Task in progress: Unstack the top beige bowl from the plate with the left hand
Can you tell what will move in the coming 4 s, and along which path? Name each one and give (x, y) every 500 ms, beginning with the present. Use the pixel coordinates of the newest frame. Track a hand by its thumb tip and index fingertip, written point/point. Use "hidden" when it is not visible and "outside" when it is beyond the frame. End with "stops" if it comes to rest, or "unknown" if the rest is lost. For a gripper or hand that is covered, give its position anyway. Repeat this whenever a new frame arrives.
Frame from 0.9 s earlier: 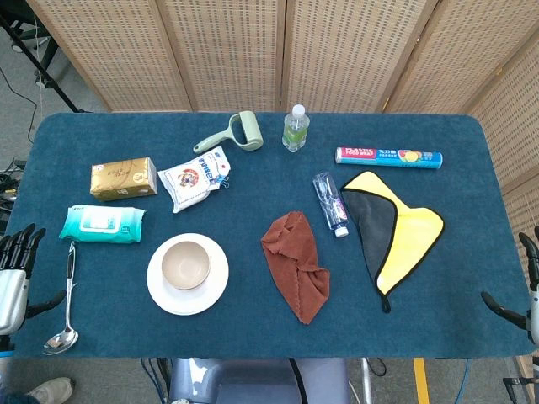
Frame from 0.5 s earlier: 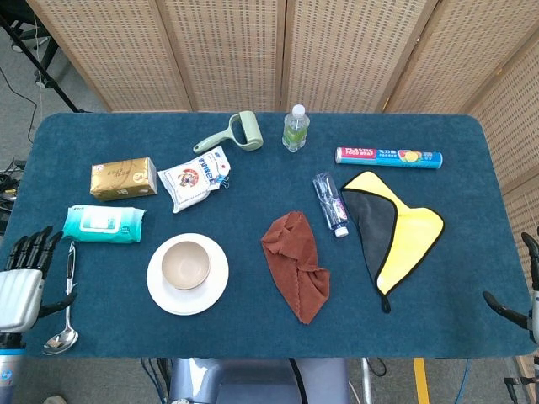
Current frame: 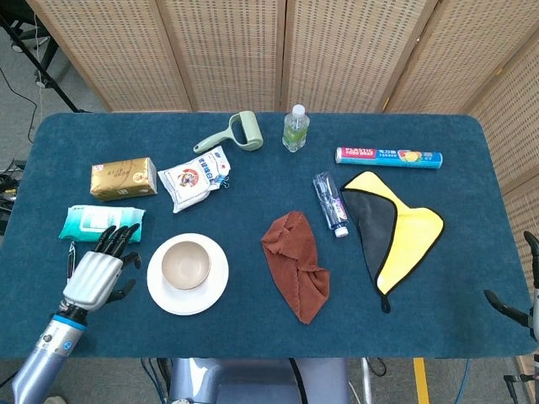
beige bowl: (186, 265) (186, 265) (187, 264) (187, 262) (182, 246) (192, 219) (212, 202) (219, 205) (221, 208)
left robot hand: (134, 281)/(138, 267) (155, 287)/(161, 272) (164, 284)/(170, 271) (171, 282)/(175, 274) (168, 269)/(169, 265) (176, 242)/(179, 238) (196, 224)/(201, 220) (205, 233)/(208, 220) (190, 230)/(193, 205)

